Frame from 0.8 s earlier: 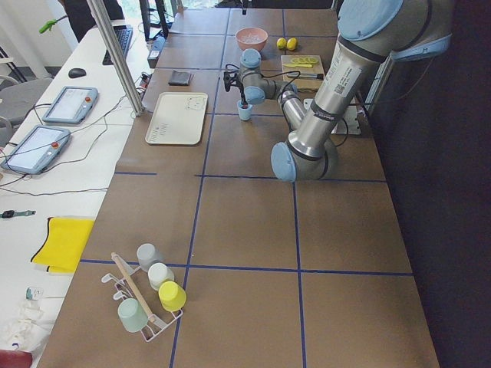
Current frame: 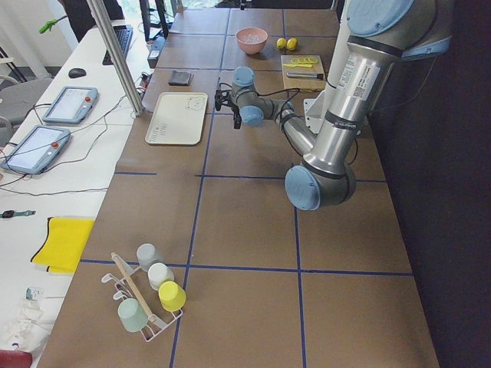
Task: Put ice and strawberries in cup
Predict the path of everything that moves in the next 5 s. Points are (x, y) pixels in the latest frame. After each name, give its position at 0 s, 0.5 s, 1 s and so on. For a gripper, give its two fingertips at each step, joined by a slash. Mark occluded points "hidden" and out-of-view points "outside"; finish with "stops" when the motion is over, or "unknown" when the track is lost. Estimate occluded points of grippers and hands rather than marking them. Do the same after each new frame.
black robot gripper: (236, 128)/(239, 129) (214, 172)/(218, 173) (201, 211)/(208, 213) (209, 229)/(217, 231) (223, 242)/(230, 242) (228, 248)/(234, 249) (231, 252)/(237, 253) (233, 257)/(239, 258) (235, 261)/(241, 262) (234, 266)/(240, 267) (231, 271)/(237, 272)

